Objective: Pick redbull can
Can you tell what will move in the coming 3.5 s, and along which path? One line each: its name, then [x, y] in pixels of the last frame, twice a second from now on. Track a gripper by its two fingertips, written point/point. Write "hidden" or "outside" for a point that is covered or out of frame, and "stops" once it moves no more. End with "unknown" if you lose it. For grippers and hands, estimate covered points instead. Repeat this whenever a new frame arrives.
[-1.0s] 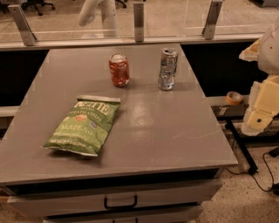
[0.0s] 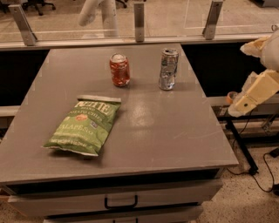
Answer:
silver Red Bull can: [168, 69] [168, 69] [168, 69] [168, 69] [168, 69] [168, 69] [169, 69] [180, 53]
robot gripper: [232, 113]/[242, 48] [214, 97]/[231, 47] [197, 87]/[215, 47] [182, 87]/[197, 47] [170, 89]/[180, 48] [163, 84]/[173, 51] [163, 75]/[171, 57] [174, 60]/[182, 42]

